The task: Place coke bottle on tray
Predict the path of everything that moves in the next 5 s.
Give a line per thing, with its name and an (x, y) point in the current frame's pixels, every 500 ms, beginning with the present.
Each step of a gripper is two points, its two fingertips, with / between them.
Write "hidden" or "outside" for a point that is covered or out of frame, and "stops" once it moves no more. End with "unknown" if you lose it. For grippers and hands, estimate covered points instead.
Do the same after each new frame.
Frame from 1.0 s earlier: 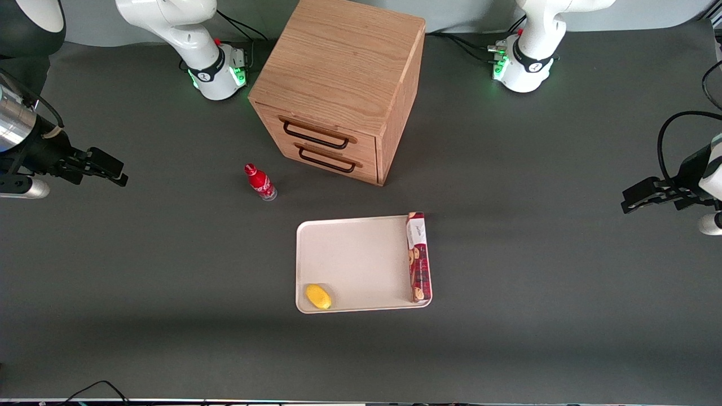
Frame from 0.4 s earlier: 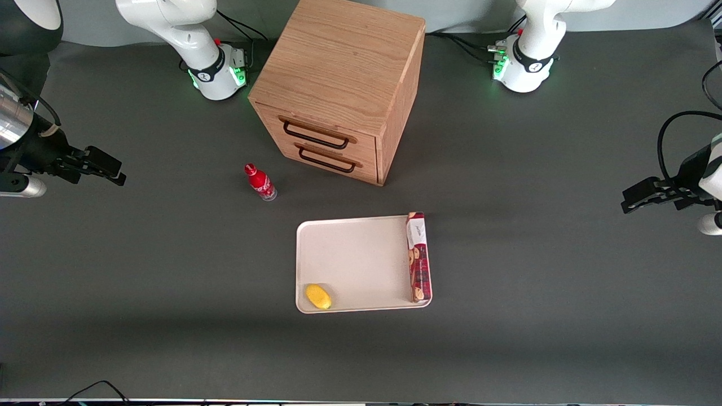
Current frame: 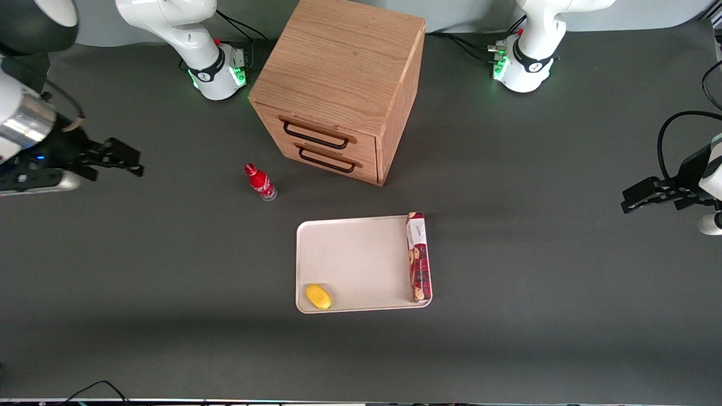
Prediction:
red coke bottle: (261, 183) (261, 183) (261, 183) (261, 183) (261, 183) (261, 183) (261, 183) (261, 183) (251, 177) (249, 167) (287, 193)
gripper: (100, 176)/(142, 172) (187, 160)/(227, 149) (223, 167)/(258, 156) (234, 174)/(265, 165) (235, 174)/(265, 165) (237, 176)/(266, 167) (239, 179)/(267, 170) (249, 178)/(261, 174) (244, 174)/(257, 170) (222, 152)/(238, 147) (275, 181)/(290, 176)

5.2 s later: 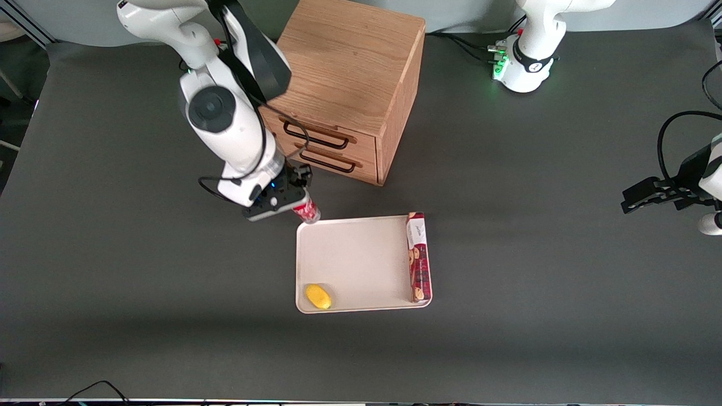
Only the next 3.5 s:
red coke bottle: (305, 208) (308, 241) (309, 253) stops
gripper: (287, 199)/(302, 194) (292, 234)/(306, 230) (296, 245)/(309, 241) (294, 246)/(309, 242) (282, 250)/(315, 242) (205, 217)/(245, 212) (99, 158)/(137, 158) (70, 159)/(110, 161)

